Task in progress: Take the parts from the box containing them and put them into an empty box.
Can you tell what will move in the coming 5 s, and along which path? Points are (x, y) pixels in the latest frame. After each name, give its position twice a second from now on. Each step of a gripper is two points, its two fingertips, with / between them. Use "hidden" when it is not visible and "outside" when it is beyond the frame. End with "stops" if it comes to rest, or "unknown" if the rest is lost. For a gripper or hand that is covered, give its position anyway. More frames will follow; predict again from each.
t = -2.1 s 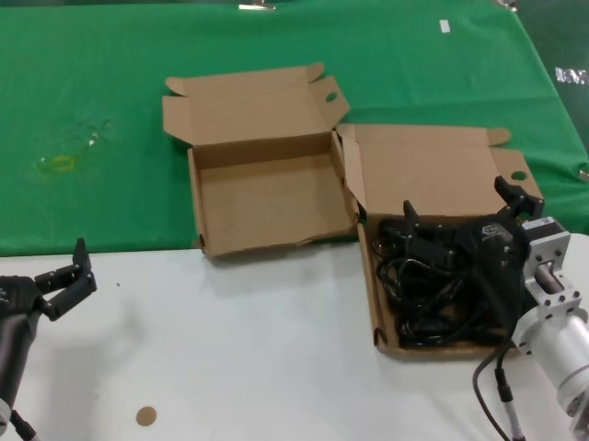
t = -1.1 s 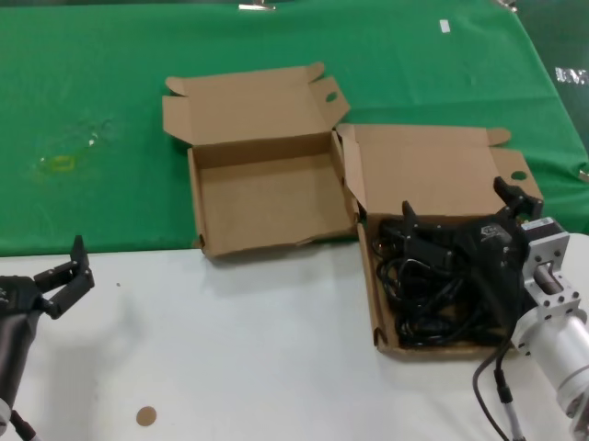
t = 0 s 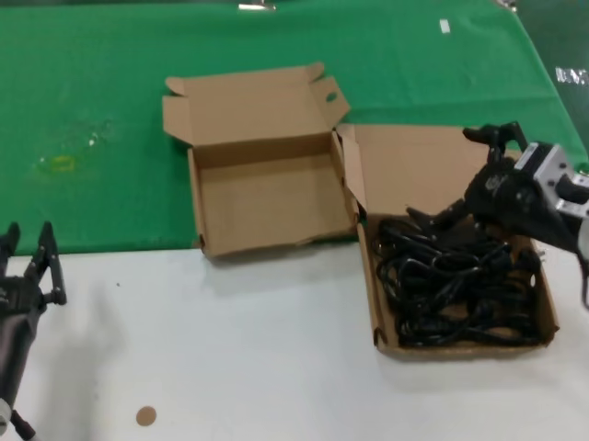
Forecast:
bundled black power cord: (442, 278) (442, 278) (442, 278) (442, 278) (442, 278) (441, 275) (433, 256) (379, 202) (298, 182) (271, 185) (252, 191)
robot's left gripper: (19, 230)/(51, 228) (29, 229)/(42, 228) stops
robot's right gripper: (413, 211)/(466, 136) (462, 273)/(460, 179) (500, 302)/(469, 215) (487, 302)/(459, 225) (479, 299)/(457, 241) (471, 284)/(463, 260) (445, 235)/(442, 226) (392, 181)/(390, 174) (311, 159)/(310, 151) (256, 170)/(255, 162) (256, 165)/(255, 158)

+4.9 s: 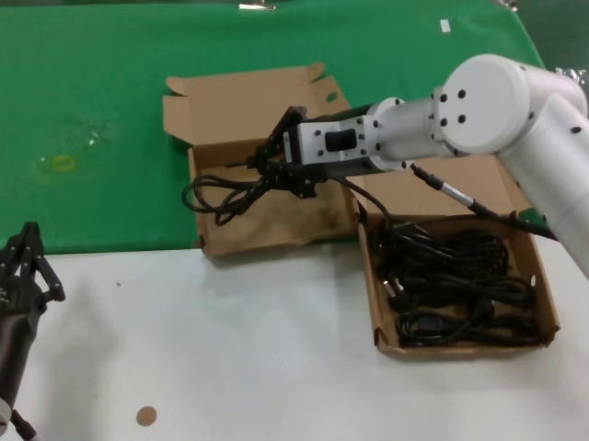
bundled black power cord: (248, 188) (265, 204) stops
robot's left gripper: (32, 228)/(39, 228) (32, 228)/(39, 228) (32, 228)/(39, 228) (31, 228)/(39, 228) (23, 230)/(47, 228) (7, 234)/(61, 230) outside/(77, 236) outside/(83, 239) stops
robot's right gripper: (255, 166)/(254, 159) (258, 162)/(257, 154) (258, 167)/(255, 139) (267, 174)/(262, 118) (254, 192)/(262, 110) (252, 196)/(286, 113) (278, 193)/(335, 124) (329, 195)/(404, 146) (399, 205)/(485, 178) (412, 208)/(499, 185) (412, 208)/(499, 185)

